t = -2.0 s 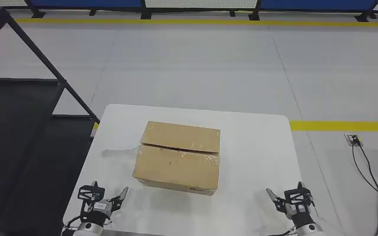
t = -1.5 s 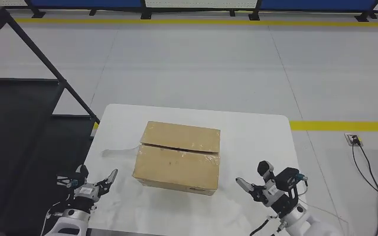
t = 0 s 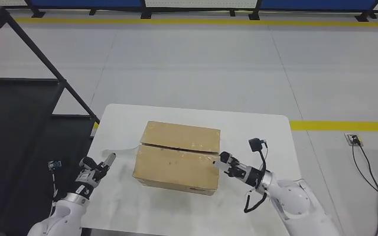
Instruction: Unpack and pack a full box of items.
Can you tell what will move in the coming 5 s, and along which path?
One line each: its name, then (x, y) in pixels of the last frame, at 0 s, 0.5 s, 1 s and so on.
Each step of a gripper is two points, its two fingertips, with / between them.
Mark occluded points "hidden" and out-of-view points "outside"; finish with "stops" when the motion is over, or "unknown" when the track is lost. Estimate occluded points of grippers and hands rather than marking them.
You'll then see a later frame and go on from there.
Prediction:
brown cardboard box: (178, 159) (178, 160) (176, 166) (176, 167) (176, 167) (176, 167) (177, 164) (178, 162) stops
robot's left gripper: (88, 160)/(115, 154) (90, 157)/(117, 154) (108, 164)/(132, 179) (115, 176)/(137, 201) (115, 176)/(137, 201) (119, 178)/(141, 203) (120, 180)/(142, 205) (120, 184)/(142, 209) (121, 185)/(142, 212) stops
robot's right gripper: (214, 163)/(220, 156) (227, 187)/(214, 171) (220, 229)/(210, 203) (218, 210)/(207, 199) (220, 177)/(206, 180) (217, 149)/(208, 166) (219, 128)/(208, 146) (211, 98)/(204, 117) (210, 97)/(202, 116) (210, 92)/(204, 112) (216, 80)/(212, 103)

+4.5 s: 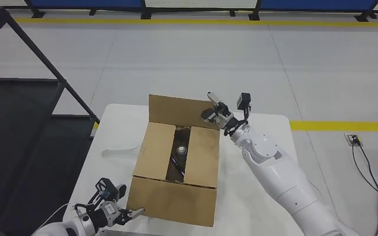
robot's left gripper: (123, 185)/(145, 212) (122, 185)/(143, 212) (124, 185)/(144, 213) (126, 186)/(146, 212) (124, 183)/(143, 208) (99, 167)/(124, 175) (104, 167)/(130, 172) (115, 168)/(142, 174) (120, 169)/(146, 179) (113, 169)/(140, 177) (106, 169)/(133, 178)
robot's right gripper: (210, 92)/(204, 112) (216, 80)/(212, 103) (214, 86)/(214, 110) (210, 94)/(212, 118) (212, 93)/(214, 116) (210, 83)/(207, 101) (191, 104)/(192, 114) (179, 122)/(182, 132) (165, 131)/(177, 144) (163, 130)/(177, 144) (160, 123)/(169, 138)

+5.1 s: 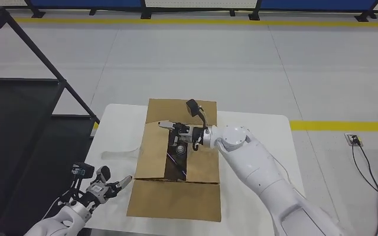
robot's left gripper: (105, 168)/(132, 178) (114, 168)/(143, 186) (116, 158)/(147, 169) (98, 163)/(128, 166) (86, 174)/(116, 174) (90, 178)/(117, 176) (87, 174)/(115, 172) (75, 160)/(106, 165) (133, 153)/(163, 171) (168, 154)/(193, 167) (178, 162)/(200, 166)
robot's right gripper: (160, 122)/(168, 138) (149, 118)/(157, 133) (135, 124)/(144, 134) (144, 120)/(150, 128) (172, 116)/(169, 122) (179, 120)/(175, 125) (181, 122)/(177, 128) (186, 128)/(182, 127) (220, 146)/(215, 137) (243, 153)/(237, 144) (247, 153)/(243, 145)

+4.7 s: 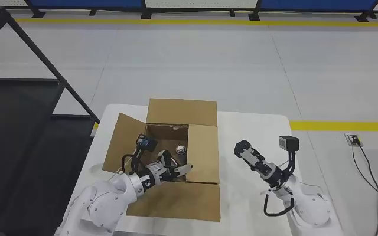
robot's left gripper: (168, 155)/(193, 167) (185, 165)/(206, 166) (194, 157)/(216, 159) (214, 155)/(240, 161) (215, 155)/(242, 162) (216, 155)/(242, 162) (229, 157)/(257, 161) (237, 163)/(265, 165) (230, 147)/(255, 146) (163, 149)/(179, 148) (123, 168)/(130, 166)
robot's right gripper: (243, 153)/(237, 144) (261, 155)/(253, 148) (279, 160)/(268, 153) (298, 160)/(283, 154) (298, 160)/(283, 154) (299, 159)/(284, 154) (329, 164)/(311, 157) (363, 164)/(336, 157) outside/(345, 144) (287, 153)/(285, 126) (200, 154)/(225, 130)

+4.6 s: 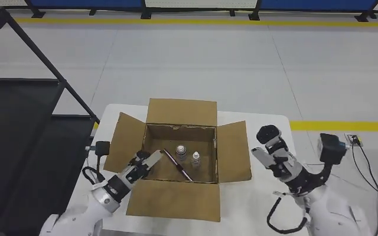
small white-capped bottle: (196, 160) (196, 160) (196, 160) (196, 160) (196, 160) (197, 159) (199, 152) (201, 145) (266, 146) (272, 163) (268, 161)
robot's left gripper: (148, 154)/(161, 153) (123, 168)/(131, 166) (108, 162)/(107, 156) (97, 164)/(92, 158) stops
robot's right gripper: (254, 152)/(263, 127) (200, 154)/(224, 131) (171, 169)/(197, 139) (178, 169)/(200, 143) (183, 170)/(205, 147) (188, 166)/(203, 151) (190, 157)/(195, 152) (198, 143)/(205, 137) (265, 143)/(275, 142) (270, 161)/(278, 161) (261, 166)/(277, 165)

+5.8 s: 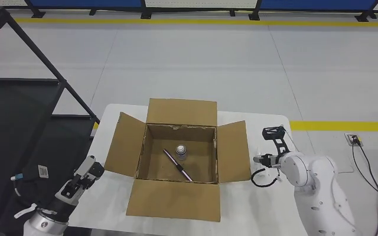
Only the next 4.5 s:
silver-capped bottle: (181, 153) (181, 153) (181, 153) (181, 153) (181, 153) (179, 146) (203, 138) (270, 145) (273, 164) (269, 167)
robot's left gripper: (97, 164)/(92, 158) (97, 164)/(92, 158) (76, 160)/(63, 144) (71, 161)/(54, 144) stops
robot's right gripper: (252, 159)/(287, 156) (224, 137)/(263, 124) (167, 155)/(192, 129) (166, 160)/(190, 139) (171, 157)/(187, 144) (173, 146)/(179, 141) (187, 137)/(195, 132) (264, 142)/(276, 141) (270, 162)/(279, 162) (266, 164)/(275, 165)

